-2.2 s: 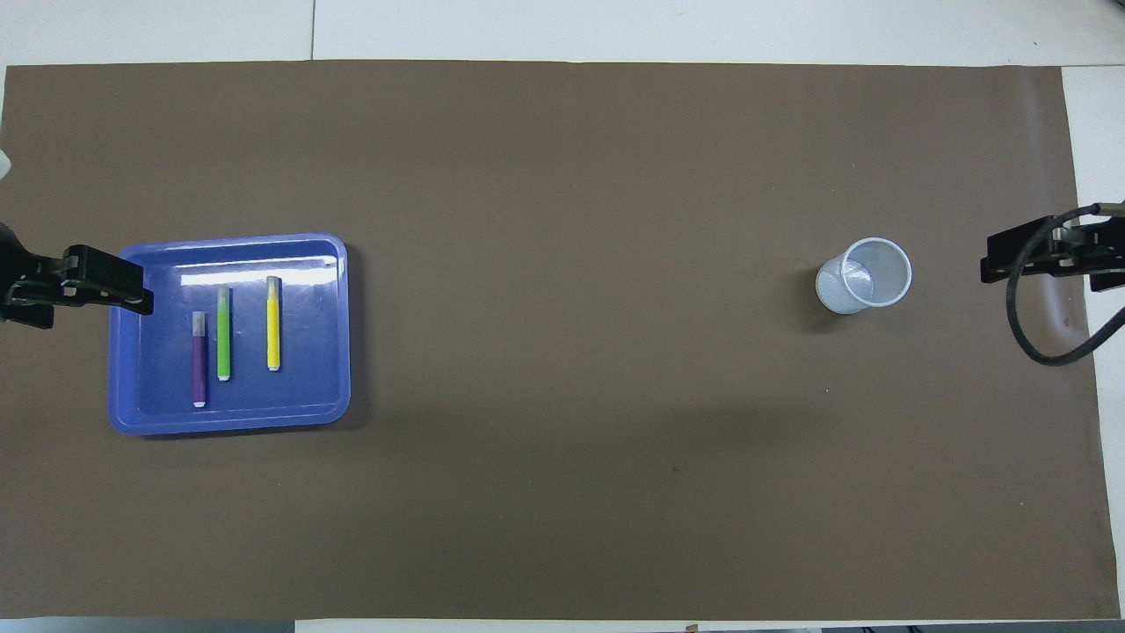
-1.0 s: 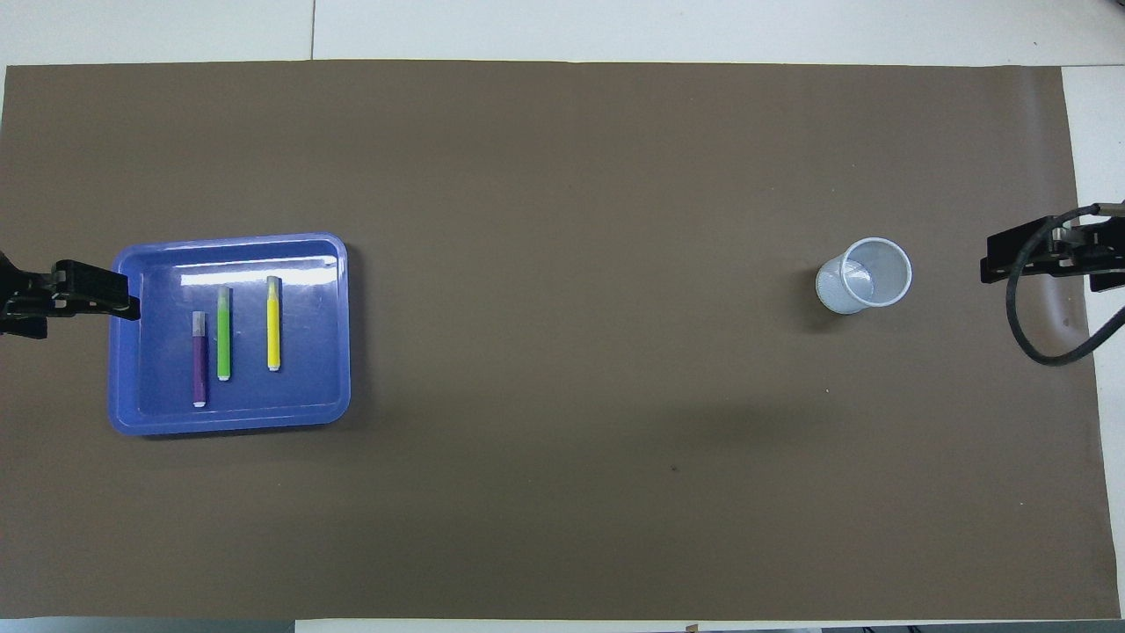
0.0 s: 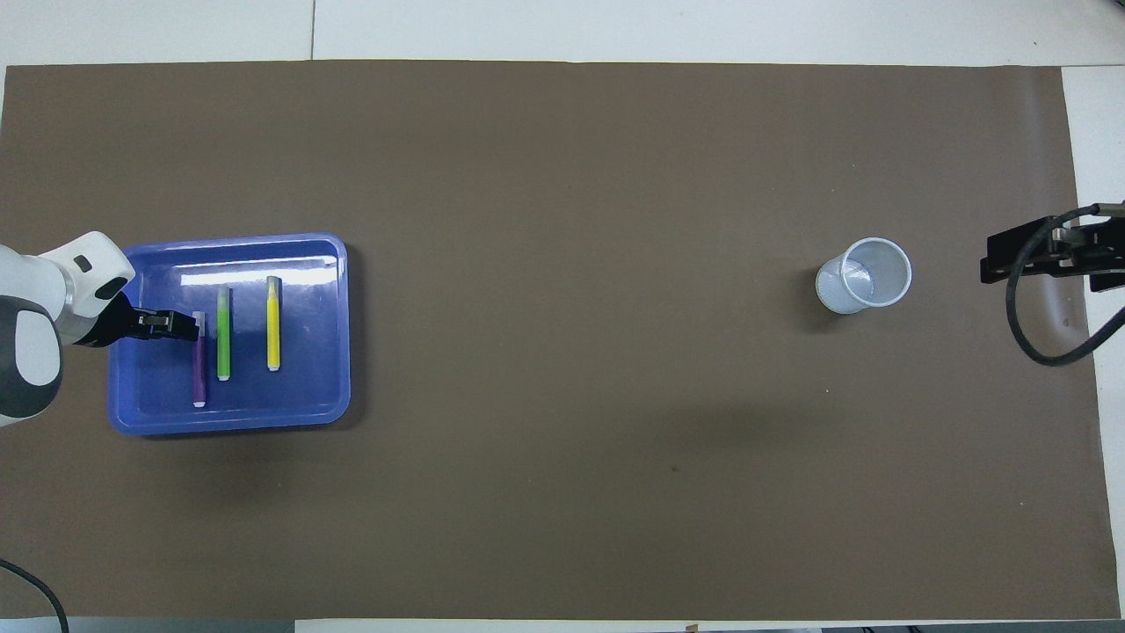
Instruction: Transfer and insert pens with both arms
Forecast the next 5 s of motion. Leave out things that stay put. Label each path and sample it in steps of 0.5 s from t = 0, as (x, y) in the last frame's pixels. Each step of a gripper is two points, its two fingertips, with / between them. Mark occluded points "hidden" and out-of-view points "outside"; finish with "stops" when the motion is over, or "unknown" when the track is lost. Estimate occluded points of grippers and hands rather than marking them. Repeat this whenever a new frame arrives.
purple pen: (199, 359) (199, 359) (199, 359) (196, 359) (187, 359) (177, 355) (178, 341) (215, 306) (277, 266) (364, 284) (444, 321)
robot's left gripper: (190, 331)/(144, 330) (195, 332)/(153, 331) (199, 336)/(161, 335) (202, 342)/(171, 342) (193, 343)/(183, 343) (190, 341)/(179, 341) (164, 320)/(152, 323) (211, 282)/(203, 292) (257, 248)/(255, 263) (346, 269)/(345, 285) (434, 317)/(434, 334)
robot's right gripper: (1092, 278)/(989, 270) (1092, 278)/(989, 270) (1092, 278)/(989, 270) (1092, 278)/(989, 270) (1092, 278)/(989, 270) (1092, 278)/(989, 270) (1092, 278)/(989, 270) (1092, 284)/(988, 276) (1002, 270)/(908, 267) (798, 278)/(712, 266) (624, 319)/(534, 298)

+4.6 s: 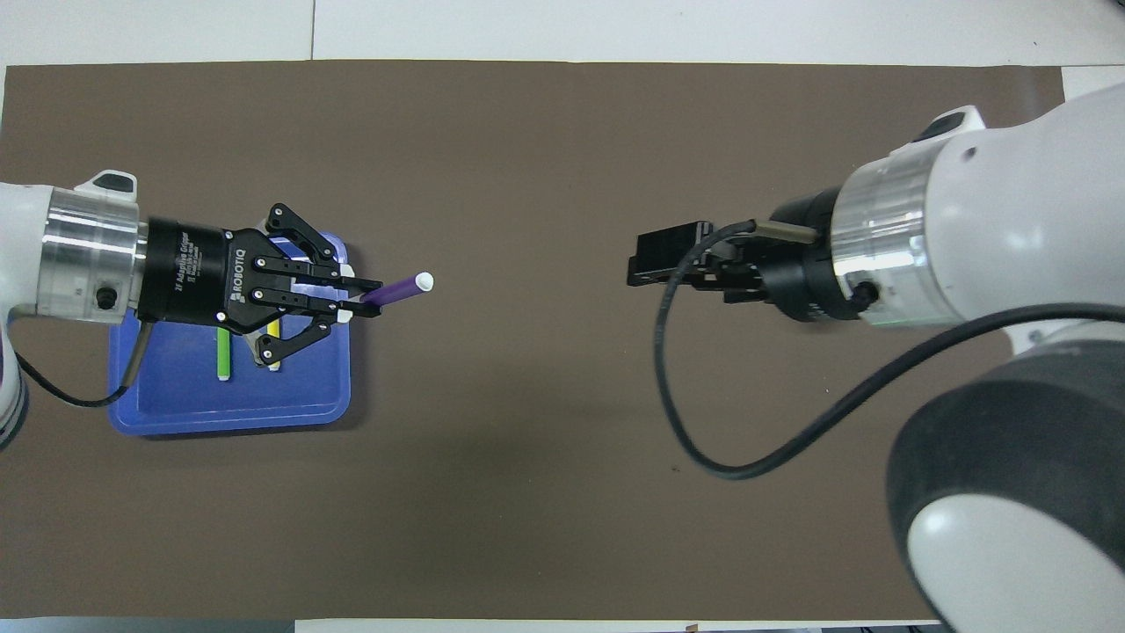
purple pen: (390, 294) (454, 325) (471, 334) (473, 330) (478, 327) (506, 315) (629, 270) (791, 258) (882, 263) (896, 265) (880, 270)
robot's left gripper: (375, 288)/(374, 305) (444, 322)/(445, 339) (462, 328)/(464, 345) (461, 323)/(463, 340) (464, 325)/(466, 342) (450, 296)/(459, 349) (427, 273)/(444, 366) (392, 277)/(406, 368) (348, 306)/(347, 393) (261, 320)/(236, 401) (191, 326)/(142, 383)
robot's right gripper: (729, 288)/(641, 272) (602, 327)/(512, 304) (552, 328)/(462, 307) (540, 322)/(470, 308) (506, 316)/(489, 313) (522, 303)/(505, 300) (651, 255)/(635, 253) (815, 242)/(801, 244) (916, 249)/(902, 253) (916, 250)/(903, 255) (904, 257)/(892, 260)

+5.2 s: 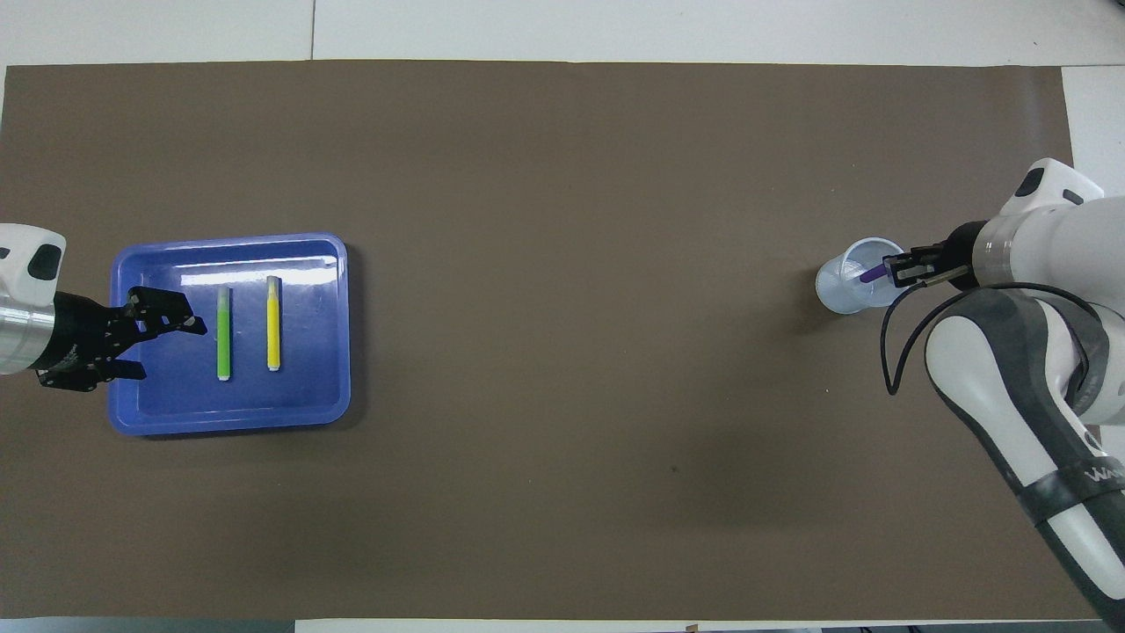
green pen: (223, 334) (223, 334) (223, 334) (223, 334) (223, 334) (220, 334) (216, 334) (204, 330) (217, 313) (287, 300) (371, 302)
robot's left gripper: (196, 325)/(139, 368) (220, 322)/(158, 337) (242, 328)/(193, 334) (243, 334)/(204, 338) (235, 334)/(209, 337) (234, 328)/(208, 331) (225, 329)/(215, 330) (199, 320)/(188, 322) (205, 299)/(194, 309) (281, 278)/(277, 295) (399, 299)/(398, 316)
robot's right gripper: (910, 255)/(886, 262) (958, 227)/(888, 244) (1009, 227)/(928, 234) (1007, 236)/(919, 243) (1034, 234)/(938, 244) (1062, 249)/(961, 258) (1072, 256)/(971, 264) (1068, 262)/(966, 272) (1045, 264)/(945, 275) (879, 270)/(796, 254) (659, 279)/(577, 234)

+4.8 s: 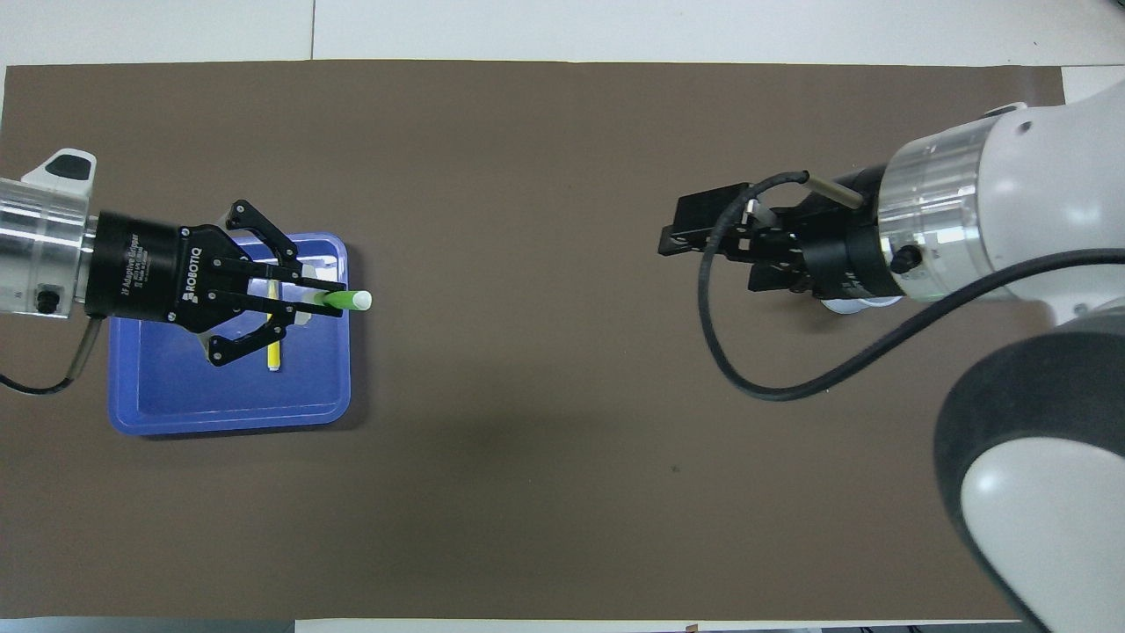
green pen: (334, 299) (412, 306) (472, 311) (469, 311) (469, 310) (469, 308) (497, 297) (620, 279) (791, 261) (884, 260) (898, 271)
robot's left gripper: (340, 289)/(337, 307) (448, 307)/(449, 324) (470, 300)/(472, 317) (468, 299)/(471, 316) (468, 299)/(471, 315) (468, 296)/(471, 312) (460, 278)/(470, 325) (411, 248)/(433, 338) (317, 278)/(326, 363) (235, 293)/(222, 377) (195, 309)/(151, 370)
robot's right gripper: (751, 276)/(669, 243) (587, 295)/(503, 248) (543, 322)/(455, 287) (548, 307)/(458, 278) (520, 303)/(467, 287) (494, 296)/(476, 291) (508, 286)/(490, 282) (632, 253)/(616, 252) (808, 240)/(792, 243) (940, 221)/(924, 226) (917, 244)/(902, 248)

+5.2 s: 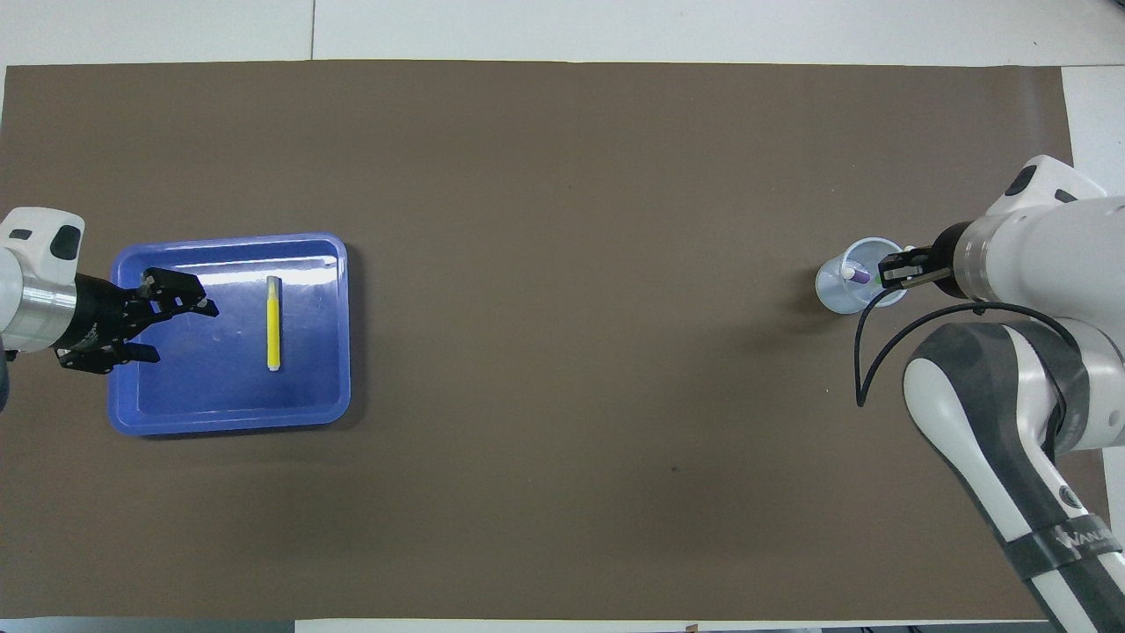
green pen: (888, 276) (867, 282) (861, 291) (861, 292) (861, 292) (861, 292) (861, 292) (861, 292) (861, 292) (861, 292) hidden
yellow pen: (272, 324) (272, 324) (272, 324) (272, 324) (272, 324) (271, 324) (250, 321) (246, 306) (259, 288) (358, 282) (476, 308)
robot's left gripper: (210, 307)/(154, 349) (268, 305)/(210, 324) (286, 312)/(235, 323) (296, 315)/(253, 323) (289, 316)/(258, 322) (274, 319)/(264, 321) (262, 316)/(251, 318) (237, 294)/(226, 299) (253, 270)/(246, 283) (358, 273)/(355, 290) (477, 299)/(479, 316)
robot's right gripper: (906, 258)/(892, 261) (909, 264)/(872, 272) (958, 240)/(880, 254) (1028, 232)/(936, 239) (1075, 242)/(976, 244) (1084, 259)/(987, 256) (1087, 260)/(990, 257) (1081, 260)/(984, 257) (1056, 259)/(959, 258) (907, 253)/(821, 240) (713, 264)/(632, 234)

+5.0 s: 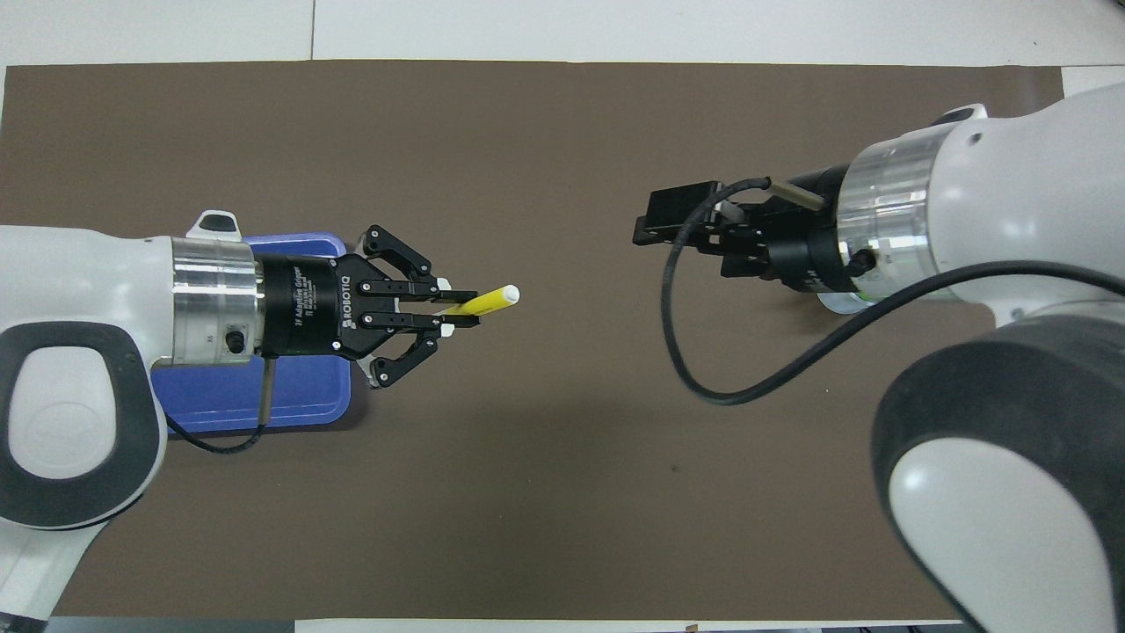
yellow pen: (475, 308) (503, 309) (507, 308) (504, 306) (503, 306) (503, 308) (581, 285) (755, 252) (872, 249) (892, 272) (870, 278)
robot's left gripper: (470, 297)/(471, 314) (502, 305)/(506, 321) (501, 301)/(505, 318) (500, 296)/(505, 313) (501, 294)/(505, 310) (494, 281)/(506, 321) (464, 252)/(492, 343) (364, 273)/(377, 359) (280, 276)/(269, 359) (194, 275)/(132, 337) (130, 321)/(35, 338)
robot's right gripper: (726, 262)/(646, 233) (597, 311)/(508, 286) (586, 306)/(499, 290) (574, 299)/(502, 288) (534, 292)/(517, 290) (536, 290)/(518, 288) (588, 273)/(571, 272) (780, 235)/(766, 237) (916, 218)/(901, 223) (920, 257)/(907, 261) (943, 247)/(890, 263)

